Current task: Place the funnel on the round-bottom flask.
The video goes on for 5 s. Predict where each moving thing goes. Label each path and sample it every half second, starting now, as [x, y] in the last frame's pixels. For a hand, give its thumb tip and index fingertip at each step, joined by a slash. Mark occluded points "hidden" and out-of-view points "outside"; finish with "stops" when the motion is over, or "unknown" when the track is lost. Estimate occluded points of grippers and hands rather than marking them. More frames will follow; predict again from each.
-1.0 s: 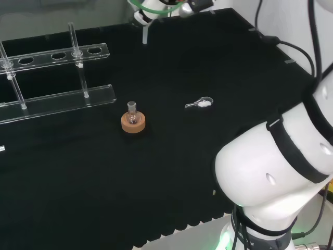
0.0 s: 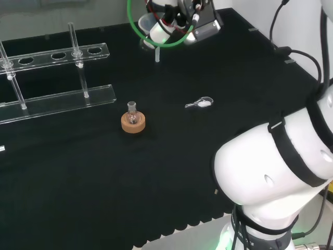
translucent plastic funnel: [154, 34] [139, 52] [128, 70] [122, 74] [129, 78] [131, 84] [130, 89] [131, 95] [132, 95] [134, 96] [135, 96]
white robot hand: [144, 45]/[151, 35] [129, 63]/[137, 53] [118, 80]/[126, 70] [113, 84]/[120, 74] [120, 86]/[127, 78] [123, 91]/[129, 83] [123, 95]/[129, 87] [124, 102]/[130, 93] [126, 102]/[131, 91] [125, 91]/[131, 81] [125, 76]/[134, 66]

